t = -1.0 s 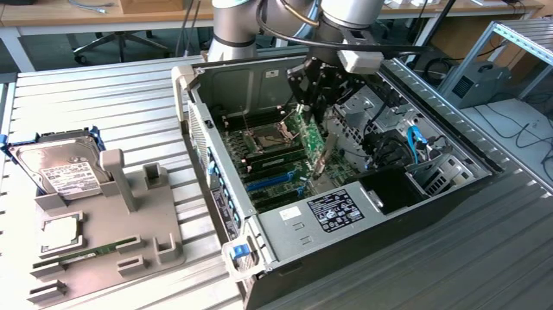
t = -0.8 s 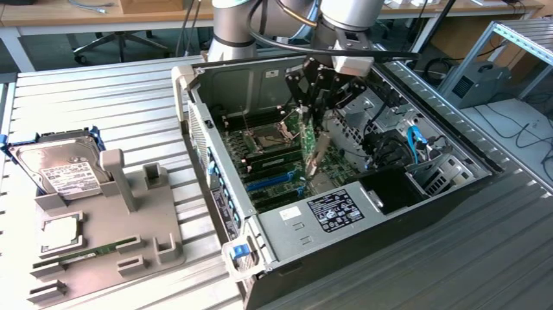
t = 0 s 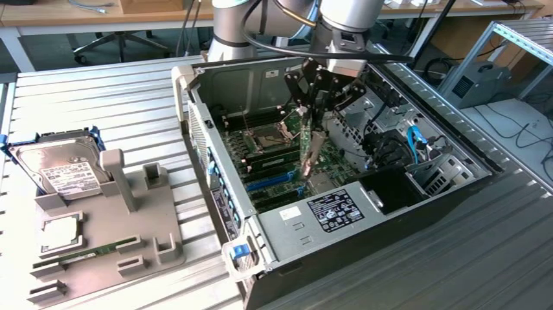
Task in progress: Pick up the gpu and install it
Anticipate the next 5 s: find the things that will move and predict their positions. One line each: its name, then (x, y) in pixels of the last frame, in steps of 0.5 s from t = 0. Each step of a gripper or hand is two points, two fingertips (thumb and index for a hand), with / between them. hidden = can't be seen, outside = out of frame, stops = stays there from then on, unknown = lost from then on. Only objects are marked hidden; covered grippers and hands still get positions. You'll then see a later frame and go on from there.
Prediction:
graphics card with metal bracket: (309, 141) (308, 141) (307, 141) (306, 141) (305, 140) (304, 140) (303, 140) (301, 140) stops

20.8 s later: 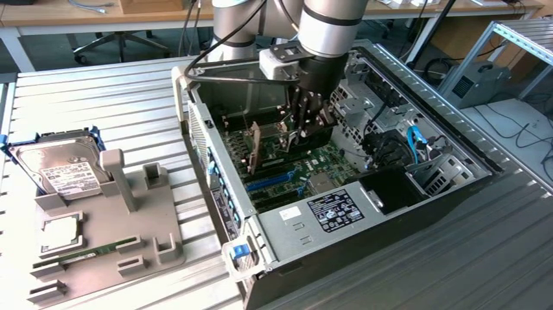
graphics card with metal bracket: (291, 144) (291, 144) (291, 144) (290, 145) (290, 145) (289, 147) (288, 148) (287, 149) (286, 151) (284, 153) (283, 156)
gripper: (297, 135)/(301, 141) (296, 135)/(300, 141) (296, 136)/(300, 142) (296, 136)/(300, 142) (295, 137)/(299, 143) (295, 138)/(299, 144) (294, 138)/(298, 144) (291, 141)/(295, 147) (290, 142)/(293, 148) (289, 147)/(293, 153) (288, 150)/(291, 157)

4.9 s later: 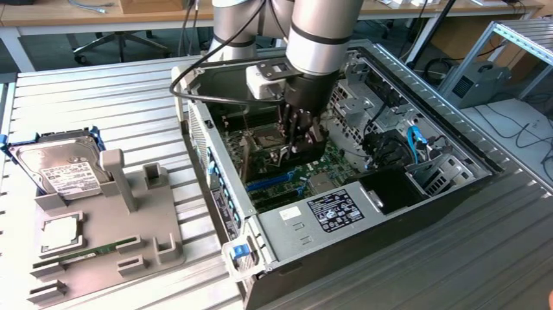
graphics card with metal bracket: (283, 155) (280, 158) (276, 161) (274, 165) (273, 167) (273, 168) stops
human hand: outside outside (545, 277)/(552, 260) (545, 276)/(552, 259) (546, 271)/(552, 257) (541, 262)/(552, 237) (534, 255)/(551, 213) (523, 250)/(550, 183) stops
gripper: (288, 150)/(292, 156) (284, 152)/(288, 159) (279, 156)/(283, 162) (279, 159)/(283, 166) (277, 161)/(281, 168) (276, 161)/(279, 168) (275, 162)/(279, 169) stops

